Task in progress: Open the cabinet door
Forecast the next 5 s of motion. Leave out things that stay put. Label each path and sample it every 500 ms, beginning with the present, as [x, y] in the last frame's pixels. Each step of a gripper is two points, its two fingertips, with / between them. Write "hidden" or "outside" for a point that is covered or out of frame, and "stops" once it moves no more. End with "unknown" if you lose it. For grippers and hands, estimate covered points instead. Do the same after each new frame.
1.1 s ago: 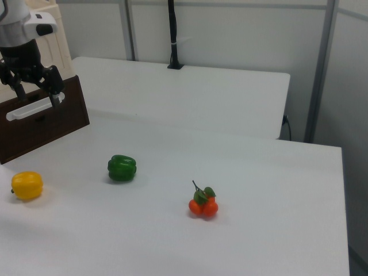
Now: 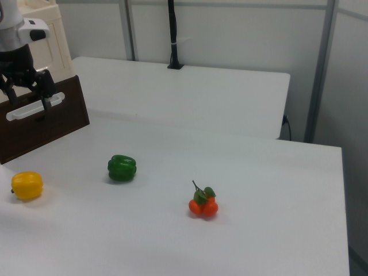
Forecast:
cream cabinet door: [22, 59] [22, 59] [22, 59] [22, 59] [22, 59] [22, 59] [22, 59] [22, 59] [24, 60] [26, 60] [36, 61]
gripper: [48, 109]/[17, 104] [41, 106]/[8, 104] [35, 98]/[2, 100] [15, 88]/outside [1, 79]/outside outside outside outside outside outside [16, 77]/[14, 77]

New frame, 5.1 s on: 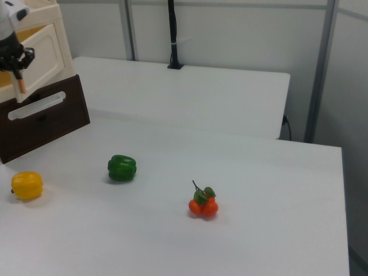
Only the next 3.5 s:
cream cabinet door: [38, 62] [52, 61] [60, 61] [62, 61] stops
gripper: [20, 77]/[19, 77] [54, 83]/[53, 83] [71, 73]/[70, 73] [87, 66]/[86, 66] [100, 71]/[94, 71] [76, 95]/[50, 88] [45, 101]/[12, 91] [36, 101]/[6, 90]

